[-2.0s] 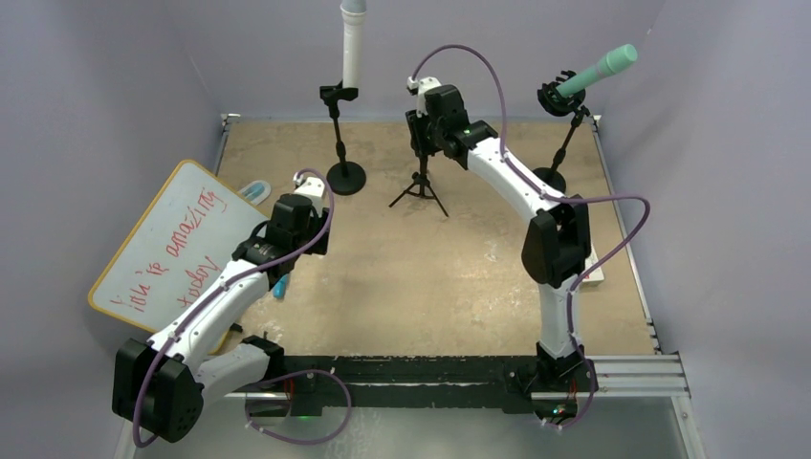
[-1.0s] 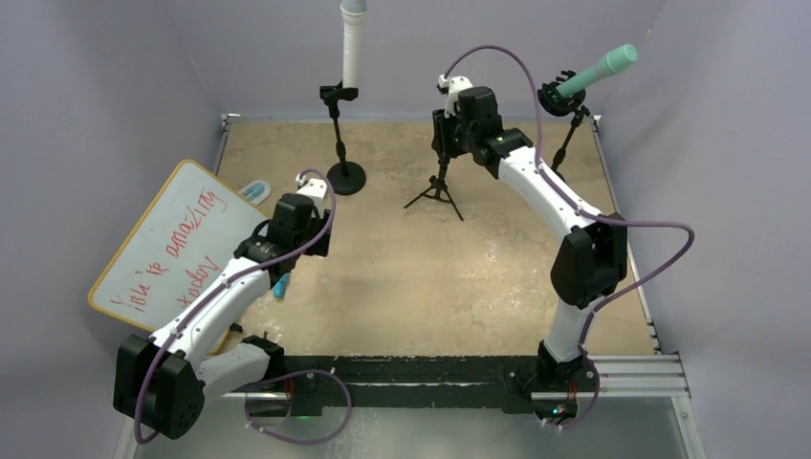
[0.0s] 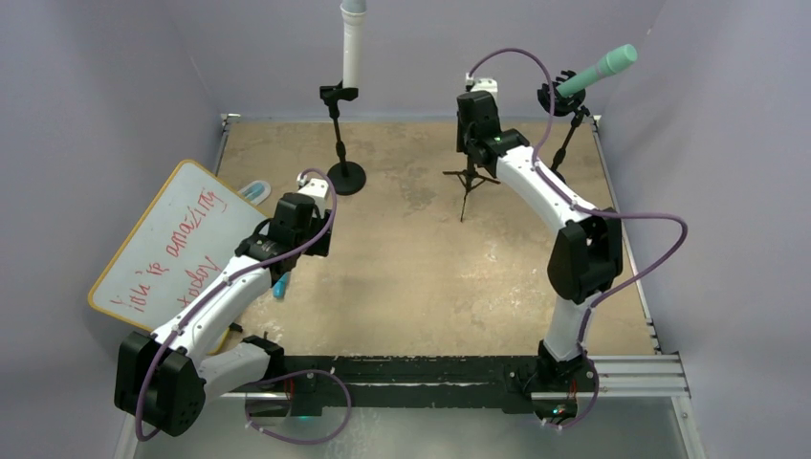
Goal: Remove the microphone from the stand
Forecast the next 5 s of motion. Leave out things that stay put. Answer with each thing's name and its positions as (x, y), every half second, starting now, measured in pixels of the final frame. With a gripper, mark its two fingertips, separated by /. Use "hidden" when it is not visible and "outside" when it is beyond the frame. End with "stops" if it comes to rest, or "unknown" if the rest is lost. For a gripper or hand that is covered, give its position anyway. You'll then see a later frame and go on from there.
small black tripod stand: (469, 172) (455, 184) (452, 185) (452, 185) (452, 185) (450, 186) (444, 182) stops
white microphone: (352, 43) (352, 43) (352, 43) (352, 43) (352, 43) (352, 43) (352, 43) (352, 43) (352, 43) (353, 54) (379, 98)
black round-base stand with clip: (342, 145) (342, 145) (342, 145) (342, 145) (342, 145) (342, 145) (342, 145) (342, 145) (342, 145) (345, 160) (365, 202)
robot's left gripper: (305, 234)/(326, 239) (305, 235)/(326, 240) (306, 236)/(326, 240) (307, 237)/(327, 241) (308, 237)/(328, 242) (309, 237)/(329, 242) (317, 204)/(343, 209) (322, 157)/(350, 159) (331, 131)/(355, 134) (342, 131)/(345, 131) (370, 182)/(373, 184)
robot's right gripper: (468, 139)/(480, 139) (451, 152)/(463, 147) (427, 169)/(444, 154) (431, 160)/(455, 144) (472, 173)/(491, 173) (454, 231)/(466, 233) (425, 205)/(440, 207) (442, 244)/(465, 246) (445, 241)/(469, 242) (445, 241)/(470, 241) (438, 241)/(459, 242)

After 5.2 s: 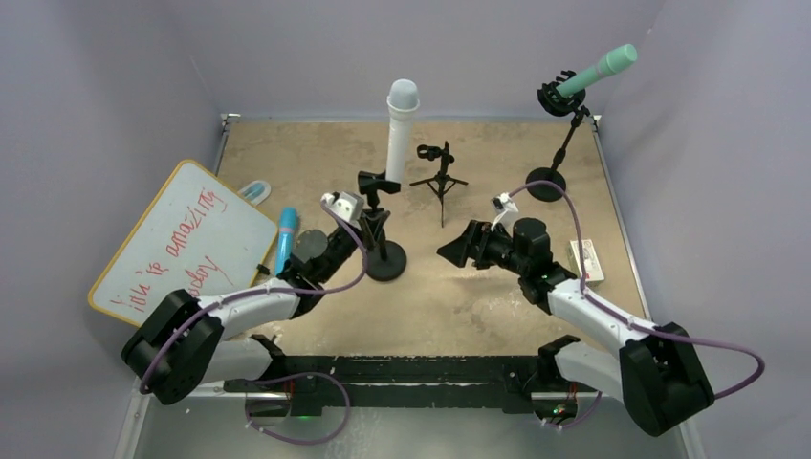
white microphone: (400, 129) (426, 161) (447, 179) (446, 179) (444, 193) (448, 202) (456, 205) (454, 194) (464, 195) stops
black round-base stand with clip: (381, 229) (399, 256) (404, 260) (401, 257) (399, 256) (399, 258) (406, 267) (410, 271) stops
robot's left gripper: (387, 210)/(389, 212) (406, 237)/(410, 240) (401, 249)/(414, 261) (387, 230)/(401, 249) (409, 239)/(415, 263) (408, 238)/(411, 248) (409, 237)/(411, 239) (411, 248)/(418, 257) (409, 245)/(421, 267) (417, 237)/(425, 259) (422, 251)/(423, 256)
robot's right gripper: (438, 249)/(458, 248) (453, 247)/(472, 239) (451, 248)/(470, 239) (446, 252)/(464, 240) (440, 257)/(457, 244) (431, 266)/(447, 253) (425, 264)/(442, 251) (424, 261)/(442, 247) (424, 262)/(441, 248) (411, 279)/(429, 259) (410, 272)/(429, 252)

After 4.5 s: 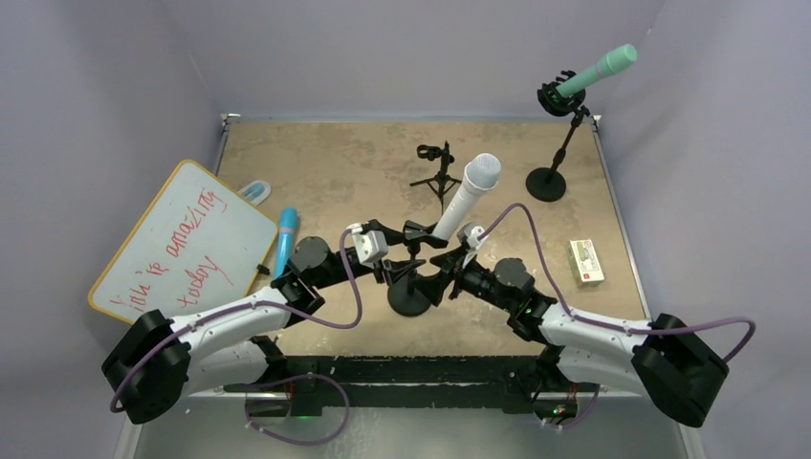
white microphone: (468, 195) (469, 198) (465, 189) (463, 182) (464, 174) (457, 160) (427, 140) (420, 142) (421, 144) (434, 158) (437, 161)
robot's left gripper: (418, 238)/(425, 259) (422, 252)/(423, 255) (420, 247)/(421, 250) (419, 245)/(420, 248) (418, 241)/(420, 243) (421, 237)/(424, 239) (402, 230)/(415, 248) (412, 237)/(417, 252) (415, 244)/(416, 247) stops
robot's right gripper: (411, 279)/(429, 259) (410, 272)/(429, 252) (413, 274)/(434, 253) (402, 272)/(419, 252) (402, 268)/(408, 262) (411, 268)/(418, 265) (402, 274)/(408, 269) (396, 282)/(401, 276) (394, 278)/(399, 272) (397, 281)/(409, 275) (397, 285)/(414, 266)

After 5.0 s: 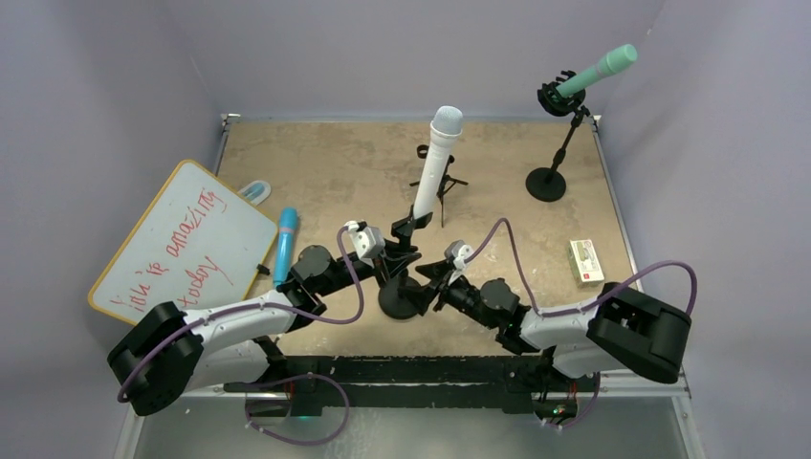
white microphone: (437, 161) (434, 159) (431, 156) (428, 155) (429, 154) (429, 155) (431, 155) (430, 154) stops
robot's right gripper: (397, 288)/(413, 268) (396, 272)/(399, 268) (395, 269)/(402, 266) (401, 267)/(424, 252) (393, 283)/(411, 263) (393, 283)/(411, 262) (394, 279)/(412, 258) (396, 273)/(400, 268) (399, 274)/(405, 270) (395, 271)/(416, 257) (390, 269)/(394, 264)

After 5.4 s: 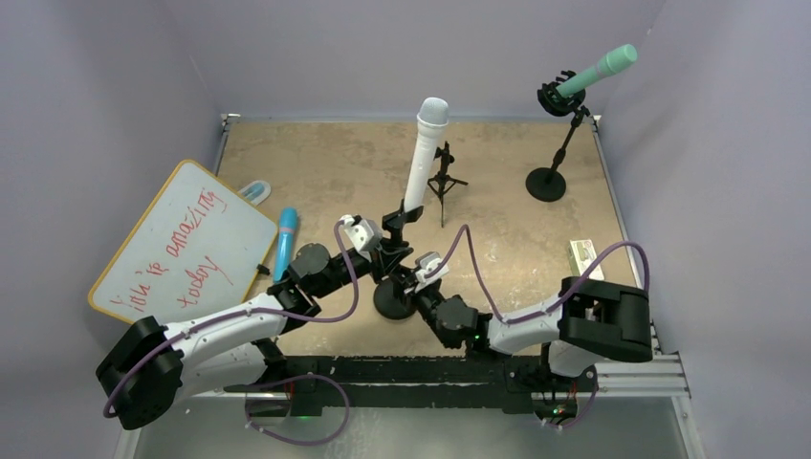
white microphone: (426, 153) (419, 153) (419, 155) (416, 155) (412, 153) (407, 152) (407, 151) (404, 150) (401, 150) (395, 149) (406, 147)
robot's right gripper: (393, 268)/(398, 265) (388, 272)/(401, 266) (380, 278)/(393, 267) (381, 274)/(388, 268) (384, 272)/(394, 268) (385, 276)/(405, 265) (382, 272)/(401, 260) (383, 272)/(398, 261) (386, 270)/(393, 264) (393, 270)/(408, 261) (410, 269)/(437, 262)

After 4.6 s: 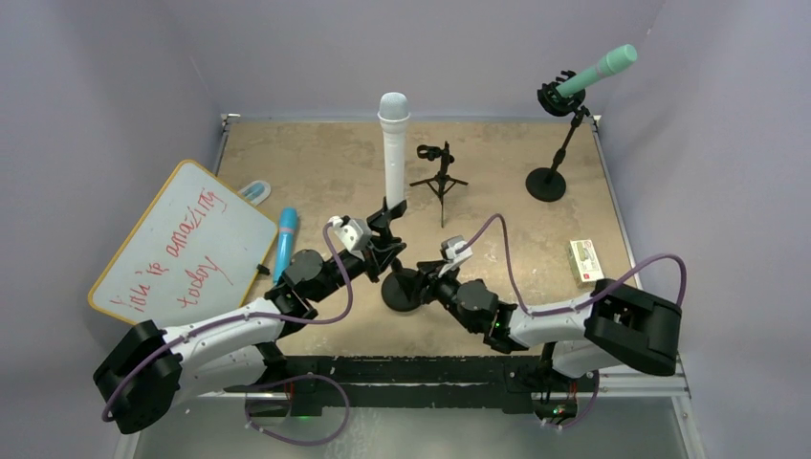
white microphone: (394, 148) (408, 147) (434, 179) (442, 181) (442, 180) (442, 180) (443, 183) (452, 184) (457, 176) stops
robot's left gripper: (402, 239)/(404, 242) (399, 246)/(403, 251) (394, 247)/(404, 258) (389, 247)/(400, 261) (383, 242)/(398, 267) (389, 222)/(403, 251) (397, 222)/(404, 240) (398, 226)/(402, 235) (405, 227)/(411, 234) (399, 224)/(413, 240) (407, 231)/(420, 251)
robot's right gripper: (397, 271)/(416, 262) (414, 267)/(442, 262) (438, 241)/(465, 246) (431, 233)/(455, 231) (437, 237)/(460, 233) (440, 245)/(461, 237) (432, 258)/(450, 244) (423, 237)/(443, 222) (409, 217)/(436, 207) stops

